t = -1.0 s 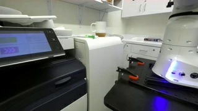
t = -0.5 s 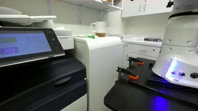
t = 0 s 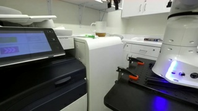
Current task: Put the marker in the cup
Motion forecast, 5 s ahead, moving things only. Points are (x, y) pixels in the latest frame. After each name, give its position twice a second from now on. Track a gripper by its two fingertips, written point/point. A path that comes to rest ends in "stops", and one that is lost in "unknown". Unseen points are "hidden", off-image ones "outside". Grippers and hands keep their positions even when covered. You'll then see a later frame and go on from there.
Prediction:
green and white marker: (92, 36) (92, 36) (92, 36) (92, 36) (92, 36) (91, 31) (91, 26) (92, 20) (92, 17) (91, 15) (93, 13)
gripper: (116, 10)/(110, 8) (108, 24)/(101, 23) (103, 32)/(98, 33) (99, 35)/(95, 36) (94, 36)/(91, 37) (90, 36)/(89, 36) (90, 27)/(88, 28) (93, 20)/(91, 22) (92, 17)/(90, 18) (92, 15)/(89, 16) (94, 13)/(92, 13)

